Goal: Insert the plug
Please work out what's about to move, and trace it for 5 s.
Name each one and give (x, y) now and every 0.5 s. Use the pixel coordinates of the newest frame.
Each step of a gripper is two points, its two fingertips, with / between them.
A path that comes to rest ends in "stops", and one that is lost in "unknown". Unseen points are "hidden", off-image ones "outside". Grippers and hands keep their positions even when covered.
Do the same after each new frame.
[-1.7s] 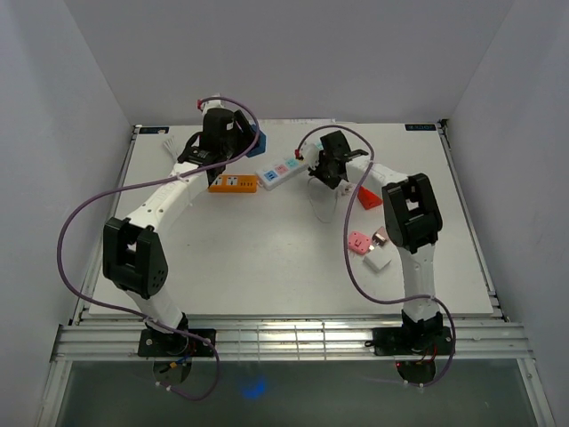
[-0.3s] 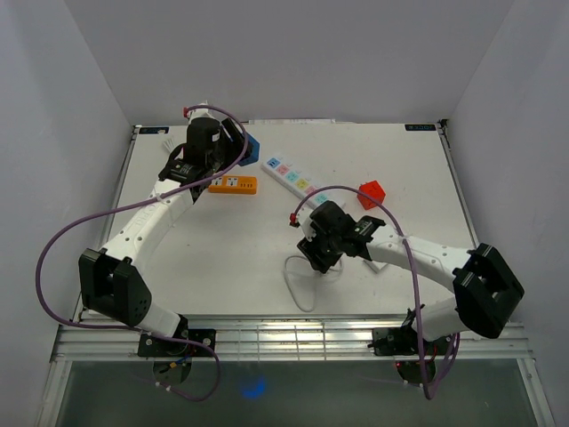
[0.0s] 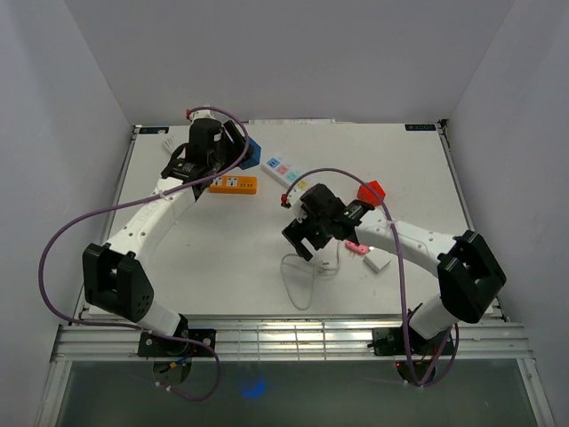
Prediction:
blue cube adapter: (247, 153) (253, 161) (259, 169) (264, 170) (259, 161) (254, 165) (256, 181) (261, 188) (273, 201) stops
white power strip with coloured sockets: (303, 185) (304, 186) (305, 187) (306, 188) (307, 199) (306, 217) (303, 221) (302, 222) (305, 233) stops
robot's left gripper: (233, 157)/(251, 148) (227, 160)/(244, 149) (246, 171)/(261, 160) (257, 177)/(269, 166) (249, 171)/(262, 160) (241, 164)/(258, 157) (242, 184)/(260, 180) (244, 187)/(262, 184) (254, 200)/(272, 198) (260, 203)/(278, 205) (259, 201)/(276, 205)
robot's right gripper: (299, 253)/(317, 233) (300, 201)/(316, 182) (302, 184)/(318, 168) (299, 192)/(314, 178) (305, 206)/(319, 192) (304, 237)/(319, 219) (298, 224)/(314, 206) (300, 237)/(315, 220) (300, 242)/(315, 226) stops

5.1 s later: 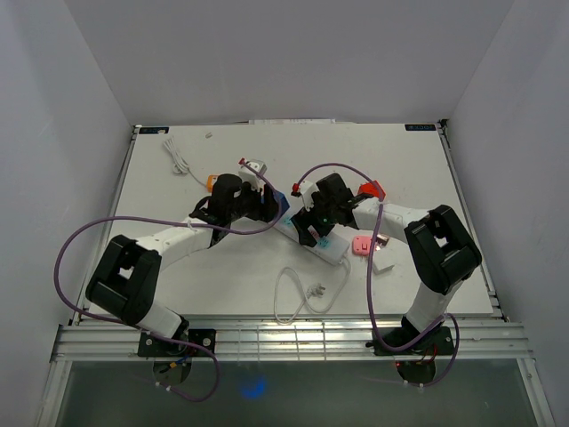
robot's right gripper: (300, 242)/(314, 225) (299, 242)/(314, 225) (299, 242)/(314, 225) (300, 242)/(315, 225) (300, 242)/(315, 225) (299, 236)/(314, 220) (292, 223)/(307, 206) (302, 207)/(315, 199) (288, 188)/(289, 188) (283, 195)/(283, 195) (283, 186)/(283, 186)

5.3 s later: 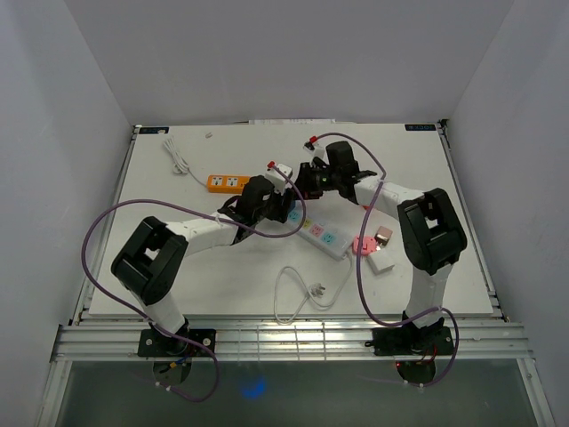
blue cube adapter: (282, 204) (282, 204) (282, 204) (282, 204) (282, 203) (282, 202) (282, 202) (281, 200) (279, 191) stops
robot's left gripper: (273, 198)/(290, 207) (272, 200)/(290, 208) (272, 201)/(289, 209) (264, 211)/(287, 221) (259, 204)/(284, 215) (260, 210)/(284, 219) (268, 213)/(289, 220) (274, 208)/(288, 211) (262, 201)/(286, 205) (256, 205)/(281, 209) (255, 204)/(279, 209)
robot's right gripper: (285, 198)/(286, 198) (284, 188)/(284, 188) (286, 201)/(286, 201) (286, 195)/(286, 195) (294, 190)/(295, 190) (320, 211)/(325, 210) (336, 245)/(354, 244) (333, 250)/(349, 250) (330, 233)/(352, 232) (348, 235)/(376, 237) (352, 241)/(377, 243)

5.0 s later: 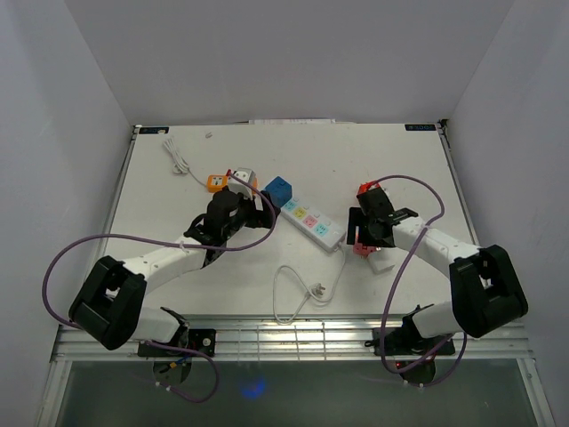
pink plug adapter: (365, 246) (365, 246) (356, 235) (337, 222) (317, 224) (305, 226) (301, 223) (298, 225) (296, 227) (294, 229) (290, 226)
robot's left gripper: (255, 204)/(279, 209) (256, 206)/(280, 211) (259, 206)/(283, 211) (270, 193)/(289, 194) (285, 192)/(304, 197) (286, 212)/(305, 212) (289, 221)/(304, 219) (294, 222)/(301, 221) (290, 222)/(298, 221) (292, 221)/(296, 220) (281, 218)/(286, 217)
robot's right gripper: (352, 241)/(377, 243) (353, 246)/(374, 248) (347, 237)/(368, 235) (330, 225)/(347, 216) (309, 236)/(318, 219) (299, 236)/(308, 217) (296, 236)/(305, 215) (292, 238)/(300, 217) (291, 239)/(299, 218) (291, 240)/(299, 219) (292, 240)/(304, 212)

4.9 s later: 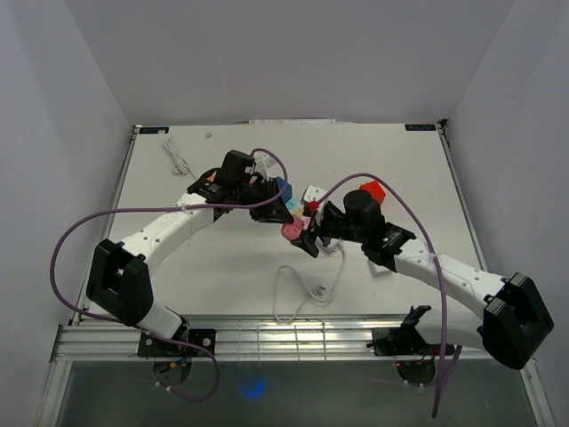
pink plug adapter: (293, 229) (278, 215) (269, 214) (269, 214) (269, 214) (277, 214) (286, 211) (294, 209) (301, 207) stops
robot's left gripper: (289, 220)/(292, 219) (271, 209)/(275, 206) (260, 210)/(264, 206) (261, 211)/(265, 207) (261, 210)/(264, 206) (252, 211)/(274, 190) (260, 194)/(285, 182) (266, 194)/(290, 186) (269, 193)/(292, 187) stops
robot's right gripper: (290, 241)/(301, 214) (286, 238)/(297, 216) (277, 232)/(287, 215) (265, 224)/(275, 207) (267, 215)/(269, 211) (281, 217)/(285, 213) (296, 204)/(300, 201) (294, 204)/(297, 201) (301, 208)/(304, 206) stops

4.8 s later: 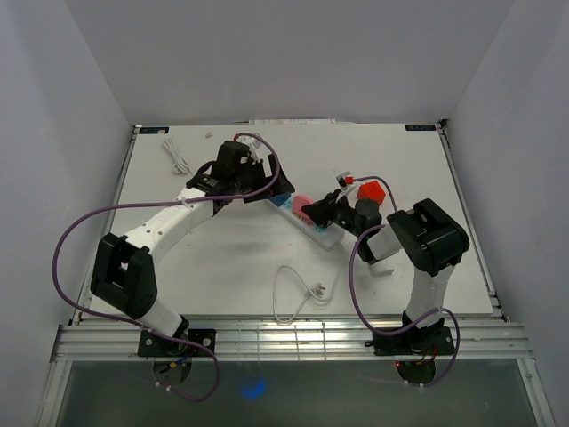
blue cube adapter: (279, 193) (279, 193) (278, 192) (278, 192) (280, 195) (278, 202) (277, 211) stops
white power strip with coloured sockets: (307, 219) (307, 219) (306, 218) (306, 218) (307, 220) (306, 228) (306, 236) stops
pink plug adapter: (302, 207) (303, 200) (301, 195) (302, 196) (305, 201) (304, 210) (303, 219) (303, 222) stops
robot's left gripper: (270, 195)/(293, 189) (270, 194)/(293, 187) (270, 191)/(294, 184) (270, 191)/(294, 185) (271, 192)/(295, 185) (273, 195)/(297, 189) (272, 206)/(295, 200) (271, 209)/(294, 205) (271, 206)/(294, 201) (270, 204)/(293, 199) (267, 200)/(291, 195)
robot's right gripper: (303, 206)/(306, 204) (303, 200)/(305, 199) (302, 194)/(305, 193) (302, 196)/(304, 195) (305, 202)/(307, 201) (304, 211)/(307, 209) (302, 224)/(305, 222) (301, 226)/(304, 223) (300, 229)/(303, 226) (298, 232)/(302, 228) (295, 242)/(308, 229)

